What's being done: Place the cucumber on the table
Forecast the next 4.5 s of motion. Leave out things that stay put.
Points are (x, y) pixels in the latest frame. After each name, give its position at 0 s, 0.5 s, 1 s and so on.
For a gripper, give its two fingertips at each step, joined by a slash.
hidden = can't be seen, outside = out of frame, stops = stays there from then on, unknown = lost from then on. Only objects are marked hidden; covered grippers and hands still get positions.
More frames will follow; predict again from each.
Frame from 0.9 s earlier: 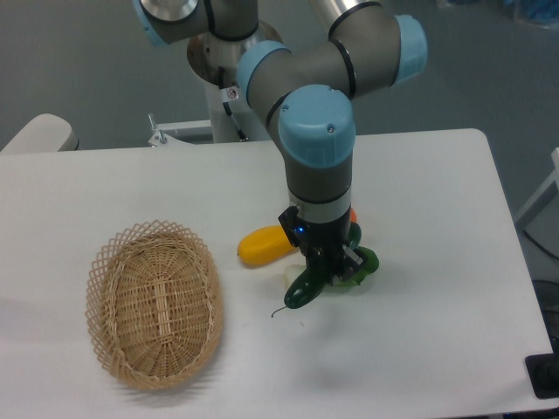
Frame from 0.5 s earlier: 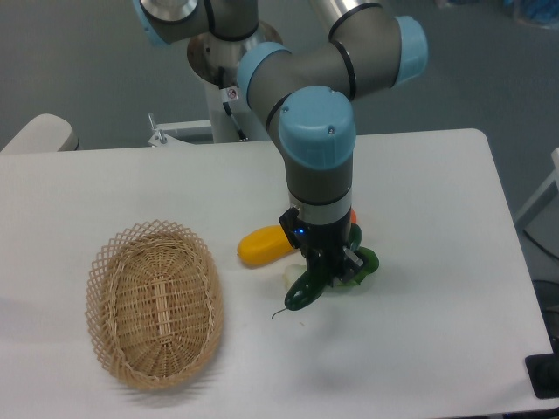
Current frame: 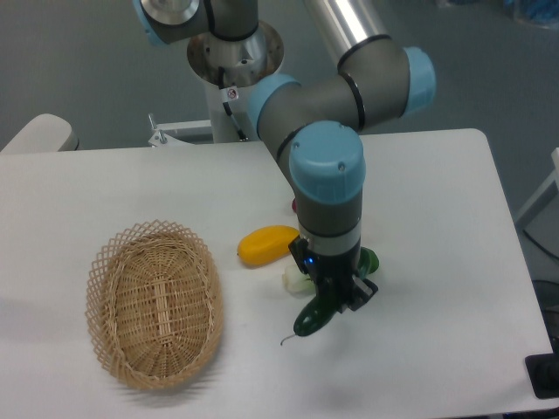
dark green cucumber: (335, 294) (344, 328) (348, 347) (346, 347) (340, 341) (332, 343) (325, 344) stops
gripper: (341, 307)/(325, 296) (349, 341)/(334, 329) (352, 359)/(338, 346) (349, 361)/(339, 347) (343, 352)/(334, 338) (330, 355)/(319, 342) (329, 356)/(316, 343) (346, 368)/(311, 333) (342, 365)/(303, 330) (383, 329)/(349, 287)

